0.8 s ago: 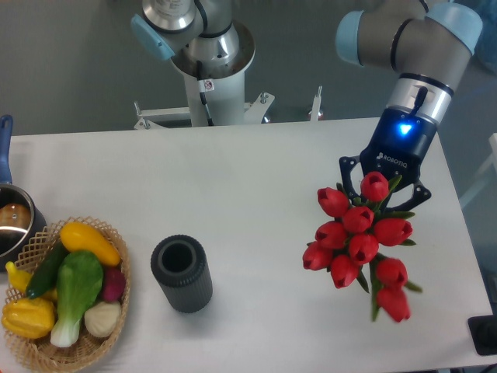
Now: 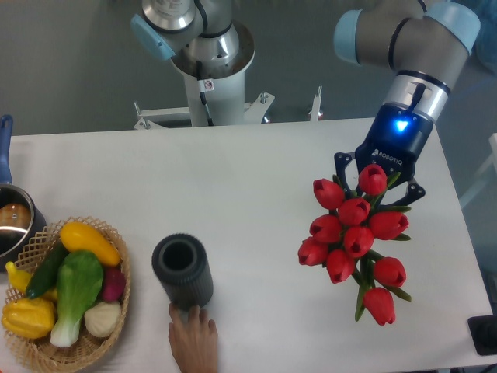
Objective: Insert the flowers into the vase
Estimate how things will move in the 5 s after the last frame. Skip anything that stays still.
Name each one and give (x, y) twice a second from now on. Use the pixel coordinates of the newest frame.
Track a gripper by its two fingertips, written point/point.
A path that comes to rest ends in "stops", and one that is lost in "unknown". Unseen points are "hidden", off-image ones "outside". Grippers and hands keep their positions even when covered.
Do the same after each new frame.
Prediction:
red tulip bouquet: (357, 239) (345, 224) (308, 208) (210, 205) (198, 184) (189, 166) (190, 162) (192, 159) (196, 163) (201, 170) (205, 182)
dark ribbed cylindrical vase: (183, 272) (198, 254) (204, 246) stops
gripper: (357, 233)/(347, 228) (344, 229)/(334, 224) (297, 214)/(288, 207) (219, 222)/(212, 214) (196, 209)/(189, 200) (190, 202)/(184, 193) (189, 197)/(182, 189) (191, 193)/(185, 185) (192, 194)/(186, 186) (199, 203)/(192, 195) (204, 214)/(198, 206)

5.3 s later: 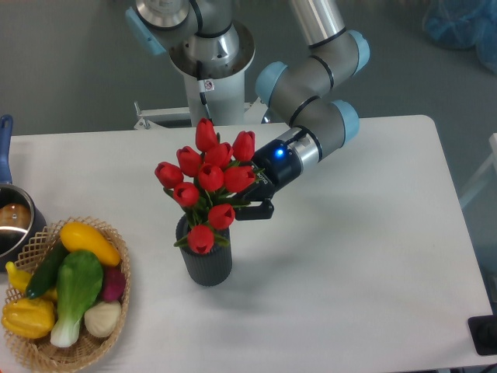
red tulip bouquet: (208, 190) (210, 192) (207, 194) (202, 197) (201, 200) (201, 204) (199, 210) (198, 216) (199, 225) stops
gripper: (207, 219)/(201, 211) (209, 221)/(202, 214) (207, 221)/(201, 214) (205, 223)/(198, 216) (205, 227)/(199, 219) (206, 230)/(200, 222) (209, 232)/(199, 222) (213, 235)/(198, 218) (221, 239)/(198, 214) (245, 241)/(213, 209) (273, 223)/(237, 194)

